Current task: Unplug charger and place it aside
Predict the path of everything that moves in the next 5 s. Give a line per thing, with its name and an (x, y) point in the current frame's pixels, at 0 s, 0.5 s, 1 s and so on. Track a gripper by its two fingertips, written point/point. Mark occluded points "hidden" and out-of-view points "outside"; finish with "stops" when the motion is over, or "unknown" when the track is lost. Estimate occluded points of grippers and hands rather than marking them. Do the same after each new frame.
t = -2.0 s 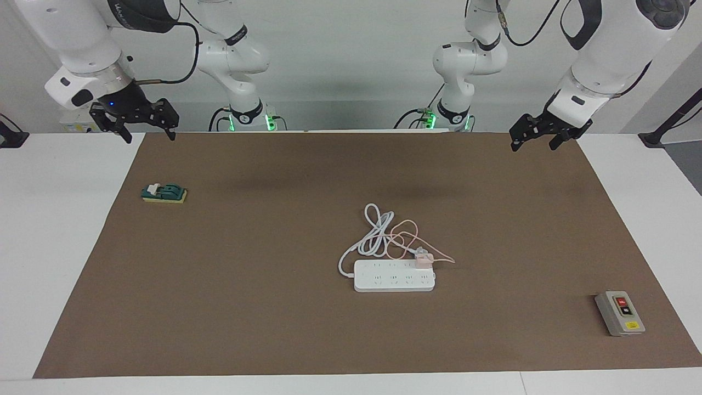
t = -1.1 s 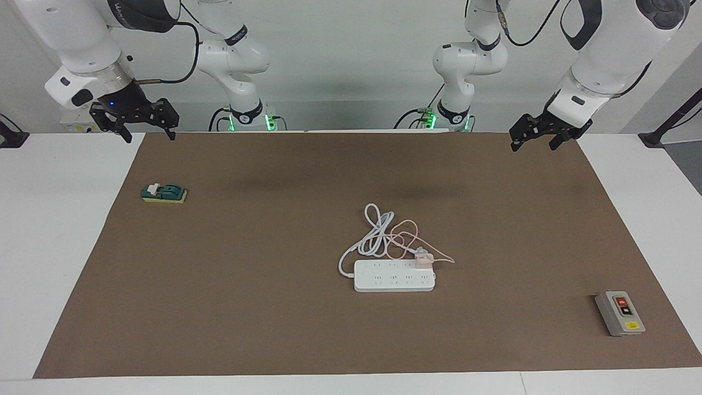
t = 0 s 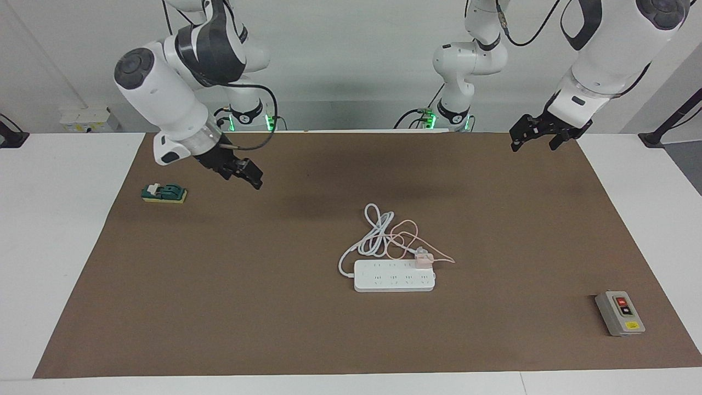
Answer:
pink charger: (423, 260) (423, 260) (423, 260) (423, 260) (423, 260) (423, 260) (423, 260) (423, 259) (422, 259) (438, 256) (471, 247)
robot's left gripper: (516, 148)/(551, 146) (519, 157)/(549, 147) (496, 218)/(502, 191) (457, 262)/(453, 231) (440, 277)/(436, 247) (432, 279)/(428, 249) (429, 275)/(427, 255) (428, 269)/(427, 259) (428, 269)/(427, 259) (429, 267)/(428, 258) (481, 253)/(480, 243)
robot's right gripper: (230, 177)/(258, 185) (307, 200)/(324, 220) (352, 231)/(360, 258) (361, 249)/(364, 278) (363, 253)/(367, 283) (364, 259)/(368, 289) stops

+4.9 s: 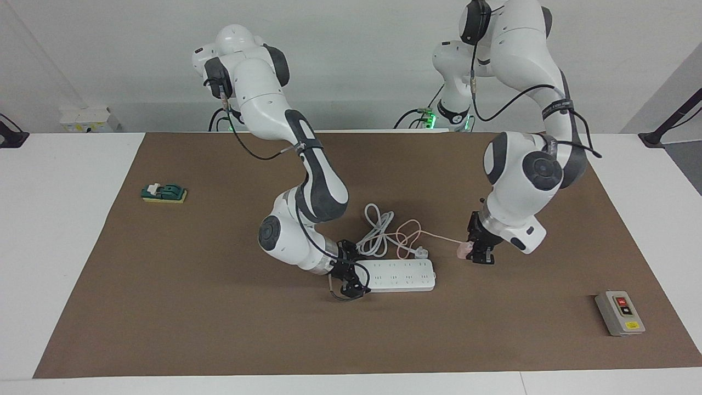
pink charger: (465, 250) (492, 234) (530, 219) (536, 215) (524, 229) (519, 238) stops
robot's left gripper: (471, 258)/(469, 247) (511, 235)/(511, 225) (549, 222)/(551, 213) (536, 223)/(539, 216) (530, 225)/(537, 208) (552, 201)/(572, 185) (548, 178)/(575, 167) (545, 142)/(577, 136) (532, 146)/(565, 142) (532, 149)/(565, 145) (532, 153)/(566, 149)
robot's right gripper: (364, 263)/(368, 290) (364, 262)/(368, 290) (360, 249)/(364, 280) (319, 217)/(326, 249) (230, 184)/(249, 206) (143, 181)/(184, 183) (116, 146)/(157, 144) (112, 148)/(155, 145) (120, 143)/(161, 139) stops

